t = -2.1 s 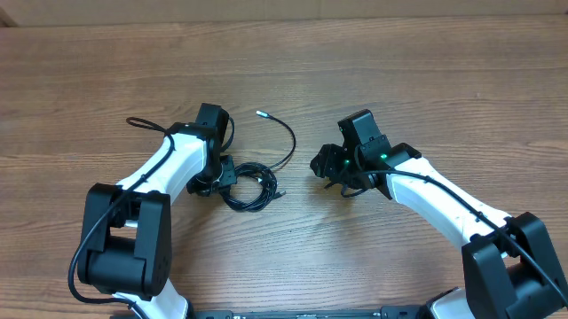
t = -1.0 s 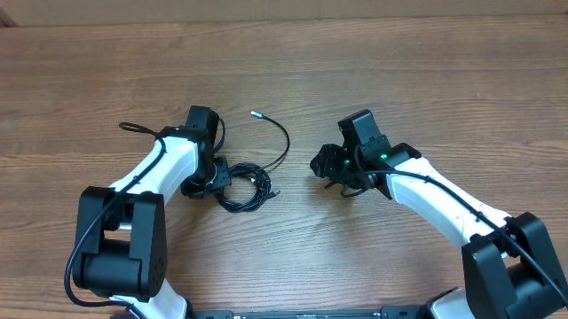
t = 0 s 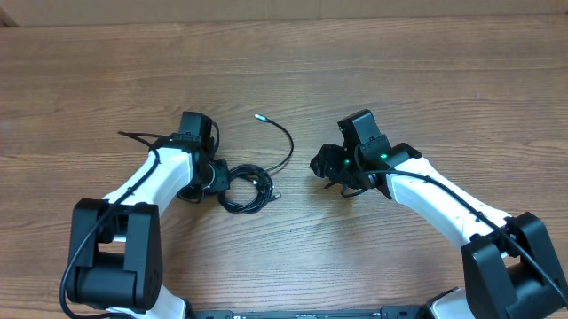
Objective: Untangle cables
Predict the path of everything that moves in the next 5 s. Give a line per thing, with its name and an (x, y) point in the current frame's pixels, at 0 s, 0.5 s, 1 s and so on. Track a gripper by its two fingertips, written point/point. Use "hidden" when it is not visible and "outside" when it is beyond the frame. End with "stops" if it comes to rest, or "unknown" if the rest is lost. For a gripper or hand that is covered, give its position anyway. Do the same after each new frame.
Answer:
tangled black cables: (252, 183) (279, 189) (285, 192) (286, 193) (288, 195) (289, 195) (289, 196) stops
robot's left gripper: (219, 189)/(220, 189) (247, 187)/(247, 187) (253, 188)/(253, 188) (257, 190)/(257, 190) (257, 190)/(257, 190) (257, 190)/(257, 190) (257, 190)/(258, 190) (256, 190)/(260, 190) stops
robot's right gripper: (314, 165)/(333, 172) (314, 165)/(334, 172) (290, 161)/(314, 168) (277, 164)/(313, 170) (283, 168)/(316, 173) (282, 165)/(316, 168) (300, 195)/(334, 196) (302, 197)/(338, 197) (304, 192)/(343, 191) (296, 177)/(334, 172) (319, 189)/(358, 186)

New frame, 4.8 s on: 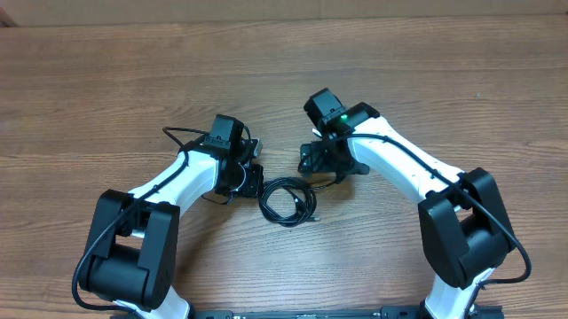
tangled black cables: (292, 197) (291, 201) (288, 204) (285, 208) (286, 209) (287, 209) (289, 209) stops
robot's right gripper: (311, 172)/(350, 169) (317, 205)/(356, 202) (308, 216)/(346, 213) (307, 219)/(345, 216) (297, 216)/(334, 211) (304, 210)/(335, 206) (306, 209)/(335, 204) (311, 206)/(334, 202) stops

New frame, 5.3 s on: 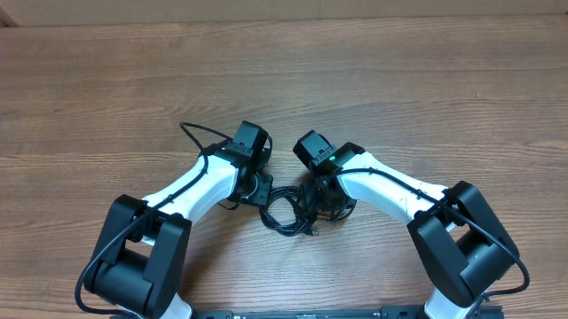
tangled black cables: (293, 208) (293, 207) (292, 206) (291, 205) (291, 204) (292, 203) (296, 196) (299, 190) stops
robot's left gripper: (252, 196)/(259, 198) (251, 197)/(257, 198) (246, 198)/(254, 199) (245, 198)/(252, 198) (245, 198)/(252, 199) (245, 197)/(251, 198) (219, 200)/(230, 198) (174, 193)/(186, 184) (200, 169)/(223, 158) (248, 168)/(277, 163) (249, 177)/(273, 173)
robot's right gripper: (311, 206)/(334, 202) (311, 206)/(334, 202) (311, 206)/(334, 202) (309, 205)/(335, 201) (315, 203)/(322, 201) (318, 203)/(318, 203) (315, 204)/(315, 204) (326, 196)/(327, 196) stops

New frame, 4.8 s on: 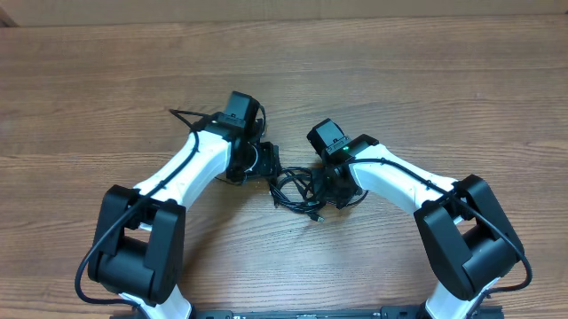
tangled black cables: (300, 189) (299, 188) (291, 188) stops
robot's left gripper: (255, 174)/(279, 170) (253, 176)/(265, 175) (240, 185)/(240, 185) (213, 154)/(218, 153) (216, 153)/(249, 149) (235, 148)/(271, 139) (251, 159)/(289, 153) (251, 175)/(273, 172) (252, 177)/(267, 175) (248, 179)/(263, 177) (248, 182)/(253, 181)

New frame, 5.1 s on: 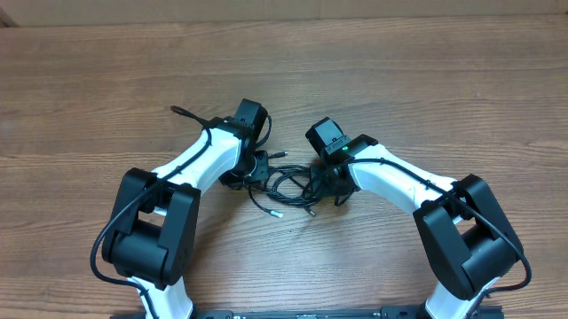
tangled black cables: (289, 184) (285, 185) (277, 184) (273, 184) (274, 185) (275, 186) (275, 186) (276, 186) (282, 184) (286, 173) (283, 172)
robot's left gripper: (247, 183)/(251, 183) (239, 186)/(243, 186) (210, 189)/(223, 185) (186, 199)/(220, 184) (149, 185)/(181, 160) (161, 172)/(195, 153) (221, 180)/(240, 175) (242, 184)/(257, 181) (251, 174)/(251, 174) (250, 163)/(250, 163) (249, 162)/(249, 162)
robot's right gripper: (325, 188)/(329, 188) (323, 188)/(327, 188) (320, 188)/(325, 188) (320, 189)/(324, 188) (322, 189)/(327, 189) (323, 189)/(328, 188) (323, 189)/(328, 188) (322, 189)/(327, 188) (322, 189)/(328, 188) (315, 186)/(333, 184) (309, 180)/(342, 173)

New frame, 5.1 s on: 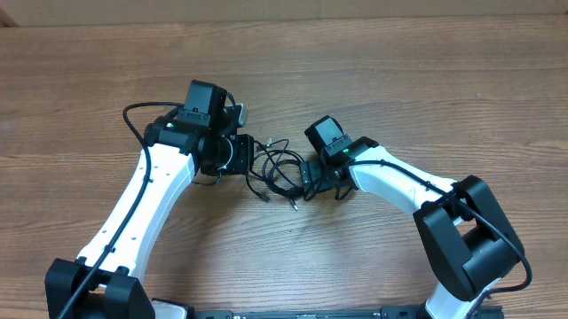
tangled black cables: (282, 172) (284, 170) (288, 166) (293, 159) (293, 156) (292, 155) (290, 155) (301, 155) (316, 154) stops
robot's left gripper: (250, 162)/(251, 161) (255, 160)/(255, 160) (272, 156)/(272, 156) (289, 151)/(289, 151) (295, 146)/(295, 146) (299, 147)/(299, 147) (293, 145)/(293, 145) (224, 162)/(224, 162) (191, 161)/(206, 155) (245, 118)/(264, 112) (284, 135)/(302, 130)
robot's right gripper: (309, 180)/(342, 173) (307, 177)/(336, 168) (304, 176)/(332, 167) (299, 173)/(326, 165) (298, 164)/(320, 162) (289, 149)/(313, 152) (296, 162)/(296, 162) (326, 176)/(326, 176) (350, 174)/(350, 174) stops

